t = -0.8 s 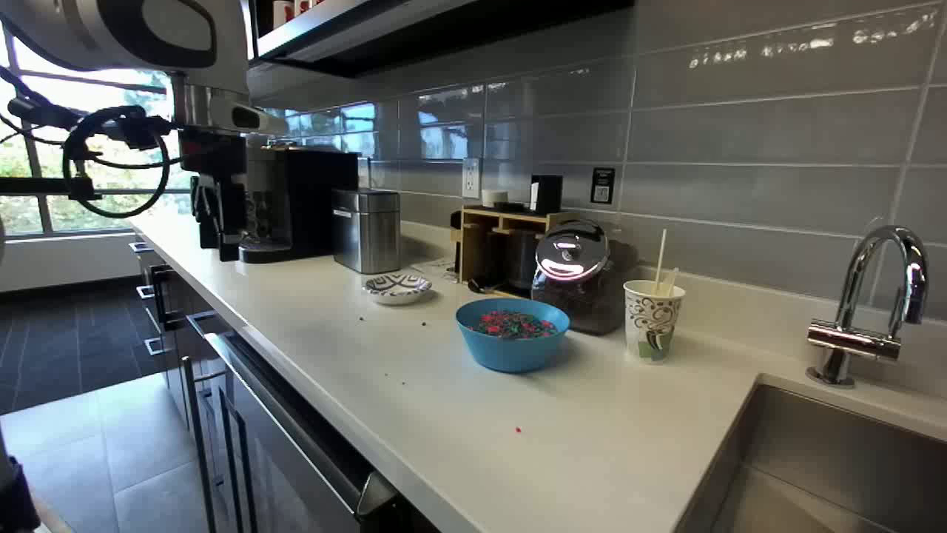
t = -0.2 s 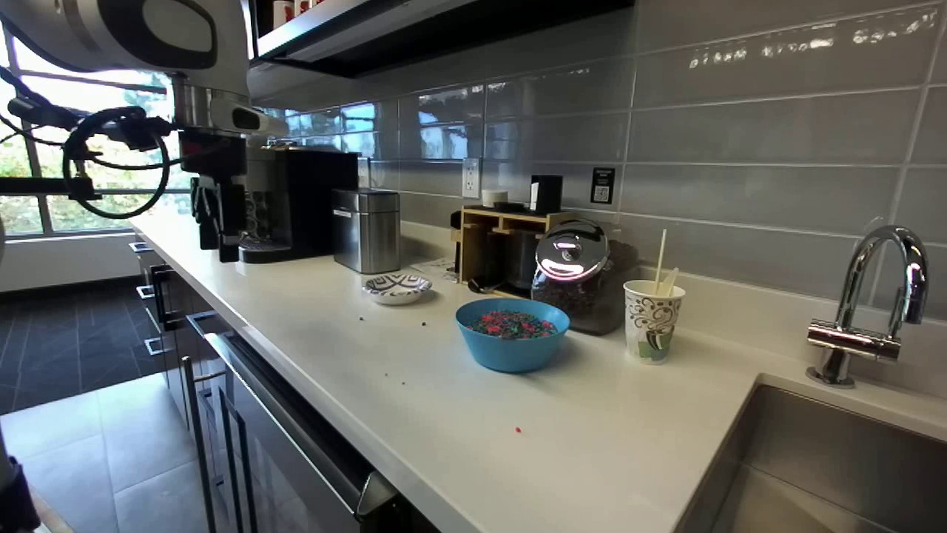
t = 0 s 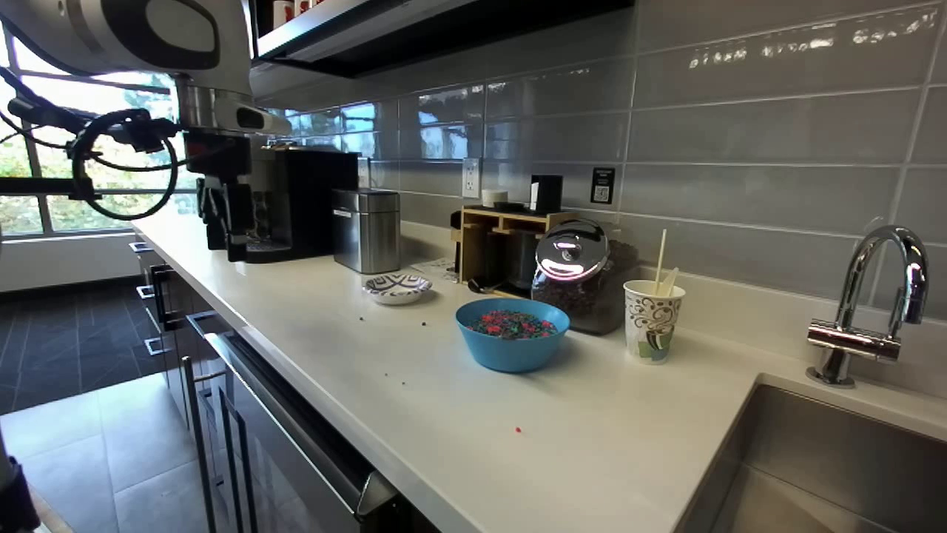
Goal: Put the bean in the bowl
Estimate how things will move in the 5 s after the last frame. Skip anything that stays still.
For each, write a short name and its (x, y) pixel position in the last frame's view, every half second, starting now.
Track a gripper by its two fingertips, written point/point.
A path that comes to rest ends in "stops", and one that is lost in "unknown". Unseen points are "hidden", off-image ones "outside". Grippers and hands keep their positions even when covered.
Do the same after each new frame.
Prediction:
gripper: (243, 261)/(222, 250) (298, 275)/(273, 264) (332, 294)/(305, 281) (352, 302)/(325, 290) (359, 313)/(334, 301) (361, 319)/(342, 310) (366, 319)/(352, 313) (366, 317)/(355, 313) (364, 320)/(359, 318) (363, 318)/(362, 318) (370, 316)/(369, 316)

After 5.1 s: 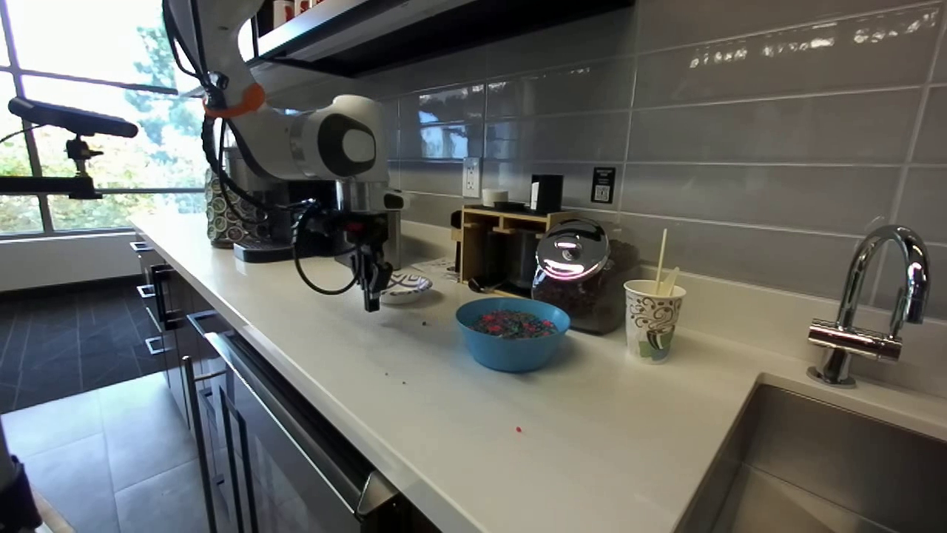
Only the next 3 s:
gripper: (374, 310)/(374, 309) (409, 276)/(409, 276) (456, 275)/(455, 274) (493, 275)/(493, 275) (503, 283)/(496, 280) (498, 273)/(475, 263) (429, 245)/(414, 234)

